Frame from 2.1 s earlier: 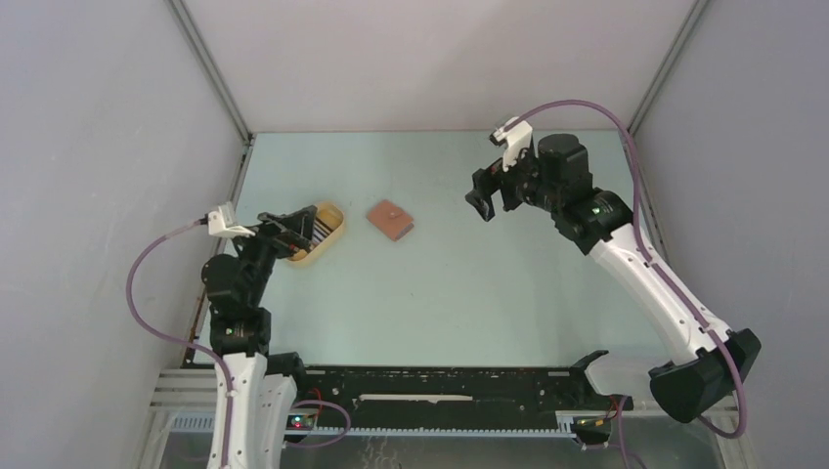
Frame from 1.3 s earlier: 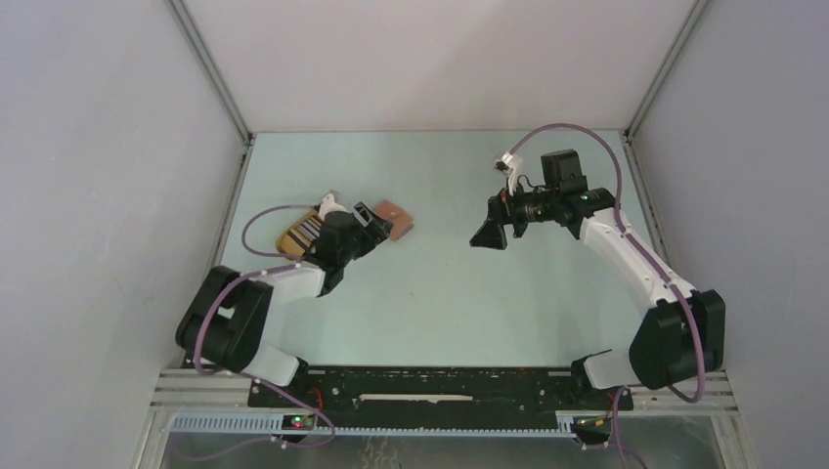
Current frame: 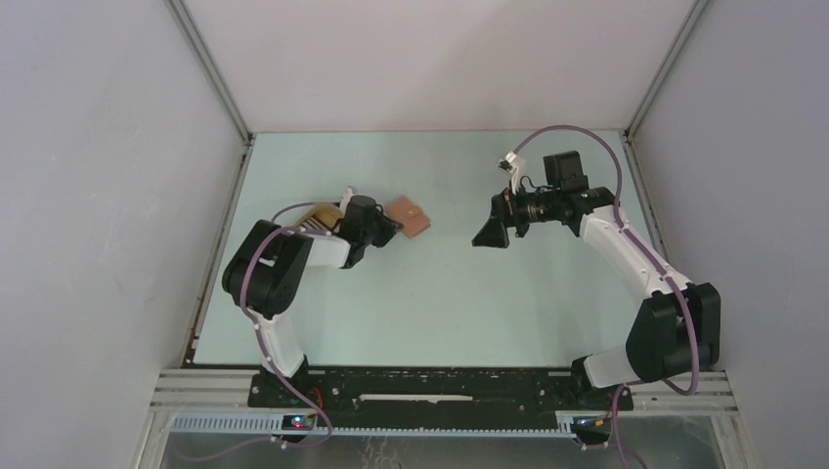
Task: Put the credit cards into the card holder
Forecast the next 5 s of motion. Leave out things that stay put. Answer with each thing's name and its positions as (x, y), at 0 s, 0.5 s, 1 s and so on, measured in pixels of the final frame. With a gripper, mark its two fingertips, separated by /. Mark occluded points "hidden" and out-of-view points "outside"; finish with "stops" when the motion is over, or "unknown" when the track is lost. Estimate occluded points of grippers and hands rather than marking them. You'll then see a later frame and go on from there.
brown leather card holder: (407, 216) (446, 253) (481, 285) stops
robot's left gripper: (401, 227)/(401, 227) (458, 270)/(458, 270) (468, 290)/(468, 290) stops
robot's right gripper: (474, 241)/(487, 227) (480, 291)/(481, 258) (489, 300)/(487, 276) (485, 294)/(485, 276) (483, 288)/(483, 279) (483, 283)/(483, 282) (496, 280)/(496, 274) (496, 271)/(499, 258) (483, 265)/(483, 265) (487, 272)/(491, 269) (485, 276)/(487, 275)

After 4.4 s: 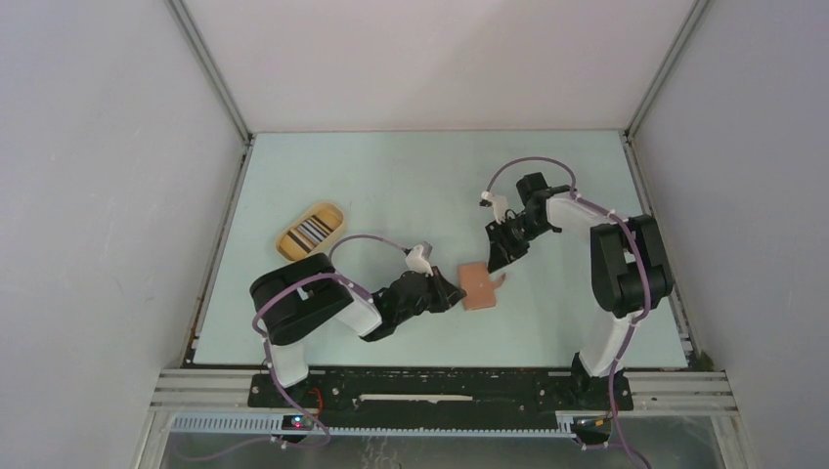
robot's left gripper: (464, 292)/(464, 292) (465, 293)/(465, 293) (462, 293)/(467, 293) (456, 292)/(469, 291) (445, 296)/(462, 295) (428, 293)/(443, 294) (422, 287)/(431, 289) (434, 292)/(437, 293) stops
robot's right gripper: (489, 270)/(493, 267) (485, 277)/(488, 275) (483, 275)/(485, 274) (480, 275)/(483, 274) (472, 273)/(474, 273) (450, 289)/(452, 289) (442, 301)/(448, 300) (446, 302)/(446, 301) (451, 295)/(451, 295) (480, 262)/(481, 261) (484, 275)/(485, 274)

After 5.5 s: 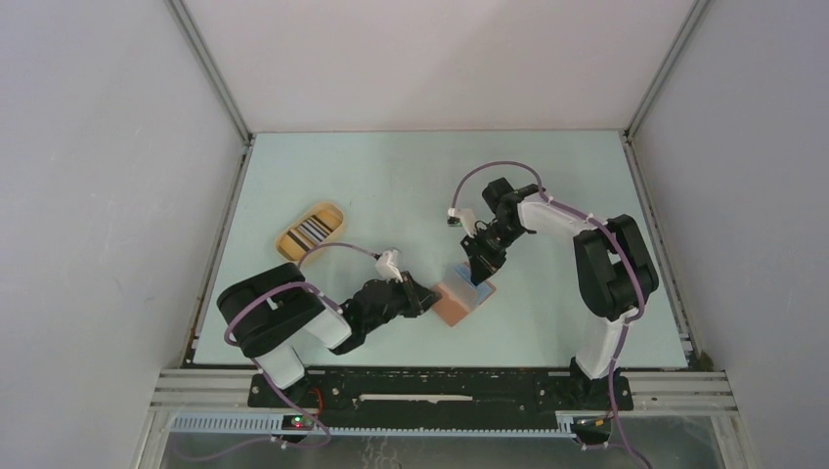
brown leather card holder: (462, 294) (462, 295) (462, 296) (461, 298) (461, 298) (461, 298) (458, 300) (452, 303) (448, 306) stops
robot's right gripper: (472, 285)/(473, 284) (459, 302)/(459, 301) (455, 306)/(456, 305) (460, 291)/(461, 290) (476, 273)/(481, 267) (475, 282)/(481, 277) (472, 286)/(477, 282) (467, 287)/(471, 285) (463, 288)/(466, 287) (459, 289)/(462, 288) (455, 288)/(457, 288)

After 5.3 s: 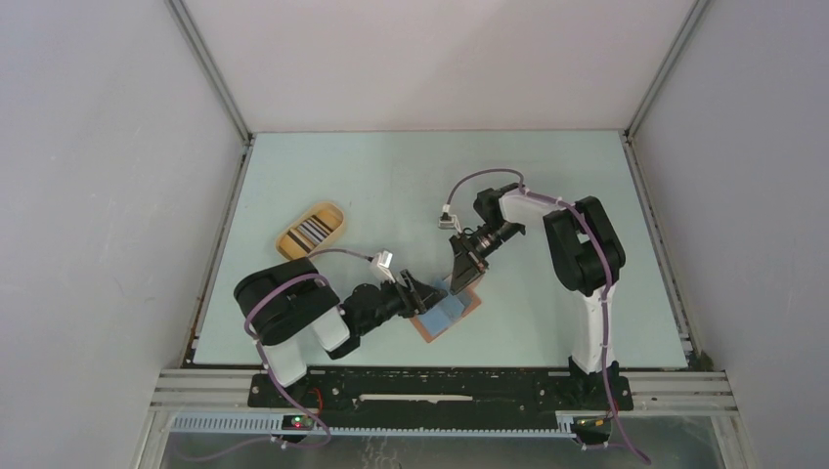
robot's left gripper: (432, 293)/(445, 290) (430, 291)/(442, 288) (432, 289)/(438, 287) (429, 294)/(433, 292) (424, 300)/(428, 298) (416, 296)/(421, 293) (416, 296)/(423, 295) (431, 299)/(437, 298) stops
robot's right gripper: (451, 292)/(453, 292) (449, 299)/(449, 299) (448, 299)/(449, 299) (449, 297)/(451, 297) (449, 298)/(451, 297) (448, 298)/(449, 297) (448, 298)/(450, 297) (450, 294)/(453, 292) (451, 292)/(455, 290) (457, 291)/(457, 291) (468, 279)/(468, 279)

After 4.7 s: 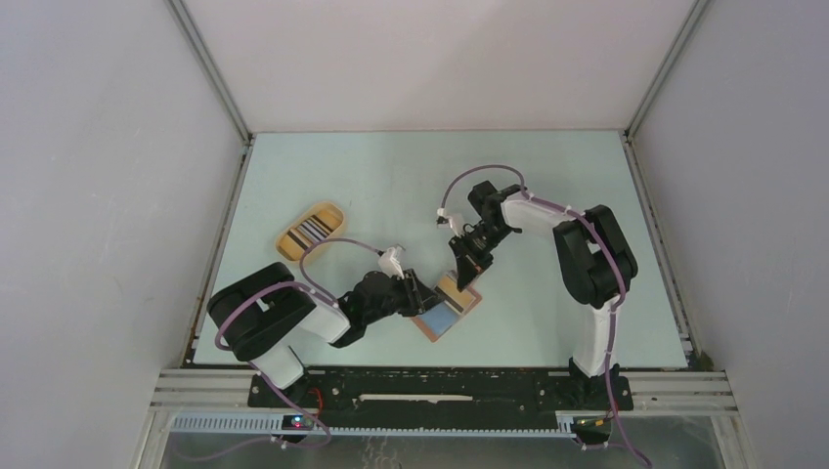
robot's left gripper: (436, 297)/(442, 297) (440, 292)/(447, 292) (441, 294)/(444, 294) (441, 292)/(443, 292) (442, 291)/(443, 291) (442, 290)/(443, 290) (443, 287)/(444, 287) (409, 243)/(423, 248) (334, 218)/(366, 213) (331, 199)/(350, 186) (314, 216)/(331, 201)
robot's right gripper: (460, 288)/(460, 288) (471, 278)/(473, 277) (475, 261)/(476, 260) (453, 296)/(453, 296) (450, 303)/(450, 303) (454, 286)/(454, 286) (476, 261)/(476, 260) (489, 236)/(493, 230) (472, 240)/(484, 217) (468, 252)/(478, 235) (468, 253)/(478, 236)

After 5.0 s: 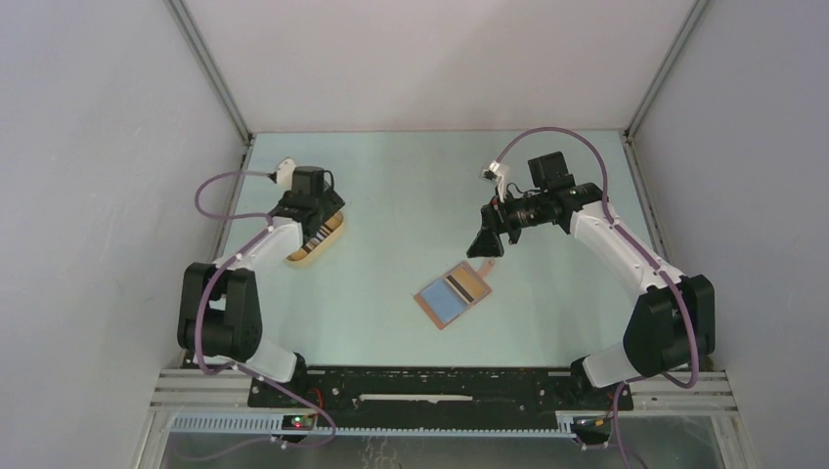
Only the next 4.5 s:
oval wooden tray with cards: (313, 236) (313, 236) (313, 236) (316, 235) (335, 231) (349, 233) (365, 237) (372, 236) stops
robot's left gripper: (317, 216)/(334, 202) (323, 209)/(332, 201) (334, 213)/(336, 212) (342, 214)/(342, 214) (368, 215)/(368, 215) (384, 224)/(384, 224) (401, 233)/(401, 233) (401, 229)/(401, 229) (333, 205)/(359, 197) (306, 217)/(325, 197)
robot's right gripper: (468, 253)/(478, 236) (468, 254)/(478, 237) (469, 255)/(479, 238) (469, 255)/(479, 238) (471, 253)/(481, 237) (472, 253)/(482, 237) (473, 253)/(482, 236) (468, 245)/(480, 231) (405, 217)/(419, 208) (366, 220)/(388, 217)

